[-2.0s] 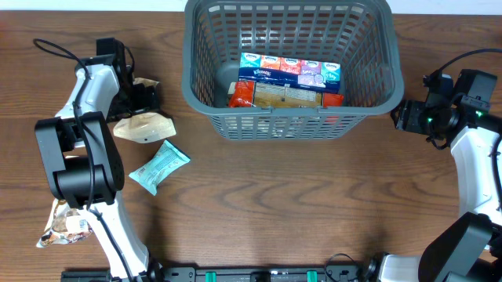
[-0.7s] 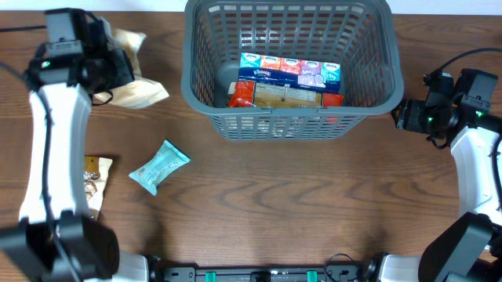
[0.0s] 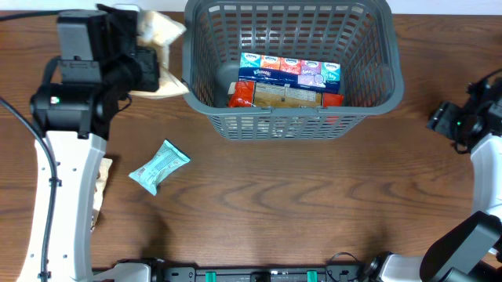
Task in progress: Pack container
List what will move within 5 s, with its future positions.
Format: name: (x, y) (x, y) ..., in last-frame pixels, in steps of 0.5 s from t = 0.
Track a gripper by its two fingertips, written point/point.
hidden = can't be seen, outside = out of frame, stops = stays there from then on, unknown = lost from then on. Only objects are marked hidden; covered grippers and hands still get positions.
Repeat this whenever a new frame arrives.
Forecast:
beige pouch: (155, 56) (169, 56) (195, 49) (245, 48) (266, 79) (254, 95) stops
robot's left gripper: (153, 55)/(154, 55) (164, 56)/(165, 56) (178, 40)/(179, 41) (248, 41)/(249, 41) (257, 79)/(258, 82) (253, 42)/(264, 76) (113, 27)/(165, 48) (111, 134)/(155, 130) (130, 148)/(165, 166) (144, 147)/(169, 170) (150, 157)/(173, 180)
robot's right gripper: (435, 116)/(461, 130) (436, 122)/(462, 136) (435, 125)/(460, 139) (433, 126)/(458, 140) (429, 124)/(453, 137) (429, 124)/(452, 137) stops

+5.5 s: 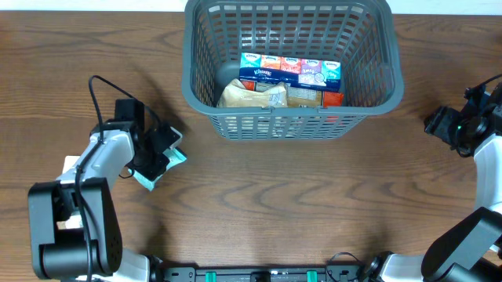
teal wipes packet: (157, 164) (162, 160) (155, 125) (131, 64) (182, 22) (212, 31) (236, 52) (260, 73) (263, 78) stops
robot's left gripper: (156, 165)/(159, 168) (161, 162)/(165, 164) (147, 122)/(152, 122) (120, 59)/(126, 58) outside (268, 33)/(271, 38) (262, 60)/(263, 65) (250, 37)/(261, 74) outside/(167, 17) (35, 131)/(92, 131) (65, 184)/(113, 176)

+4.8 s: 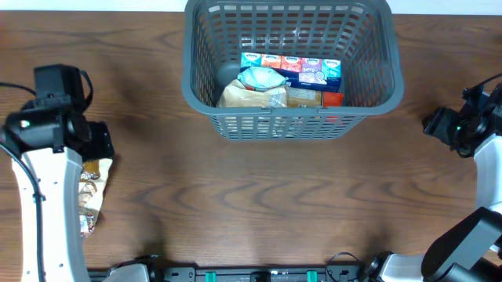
white and brown snack bag: (76, 201) (76, 201) (76, 201) (76, 201) (76, 201) (78, 199) (84, 197) (85, 193) (90, 167) (106, 102) (125, 27)
robot's left gripper: (44, 158)/(96, 148) (84, 202)/(130, 197) (61, 213)/(107, 201) (54, 190)/(100, 188) (60, 209)/(103, 206) (64, 209)/(104, 208) (82, 201)/(105, 200) (92, 195)/(102, 194) (98, 167)/(106, 165) (108, 86)/(117, 86) outside

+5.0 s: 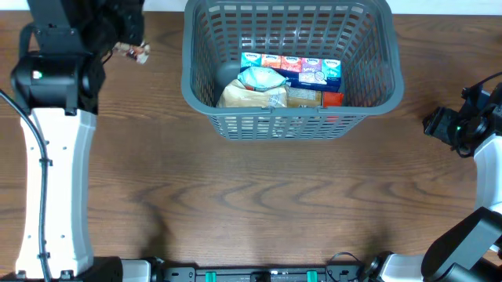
white and brown snack bag: (125, 27) (224, 30) (263, 41) (258, 53) (255, 62) stops
robot's left gripper: outside (243, 10)/(249, 20) (266, 31)/(268, 40) (259, 40)/(263, 75) (252, 13)/(265, 56) outside outside (58, 79)/(111, 71) (68, 111)/(123, 104) (79, 146)/(133, 140) (86, 159)/(139, 154)
robot's right gripper: (427, 121)/(449, 132) (427, 121)/(449, 132) (426, 123)/(449, 133) (426, 123)/(449, 134) (432, 115)/(454, 125) (460, 33)/(495, 38) (419, 32)/(467, 34) (403, 88)/(449, 93) (382, 139)/(426, 145) (357, 159)/(399, 160) (342, 167)/(384, 164)

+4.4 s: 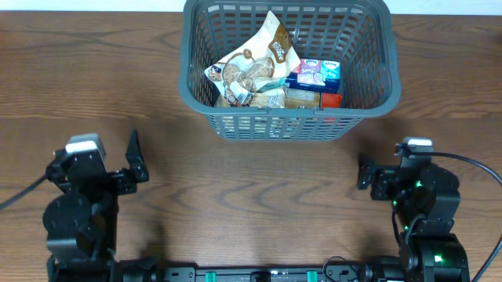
robot's left gripper: (78, 140)/(131, 133) (86, 158)/(138, 154) stops
robot's right gripper: (362, 156)/(404, 158) (343, 167)/(384, 164) (348, 163)/(391, 165) (348, 164)/(391, 166) (365, 157)/(408, 163) (370, 154)/(413, 159) (366, 154)/(408, 158) (358, 158)/(400, 159) (355, 159)/(397, 157) (358, 158)/(400, 159) (359, 158)/(401, 159)

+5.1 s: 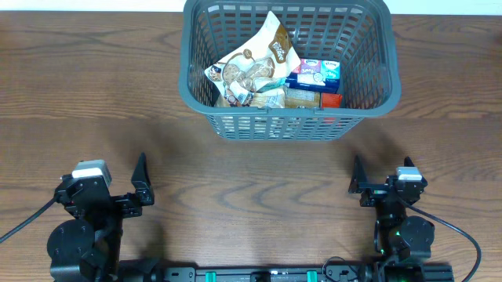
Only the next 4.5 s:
robot's left gripper: (87, 160)/(139, 156) (104, 172)/(153, 171) (117, 157)/(163, 158) (113, 159)/(157, 154) (115, 161)/(158, 157) (120, 160)/(163, 158) stops

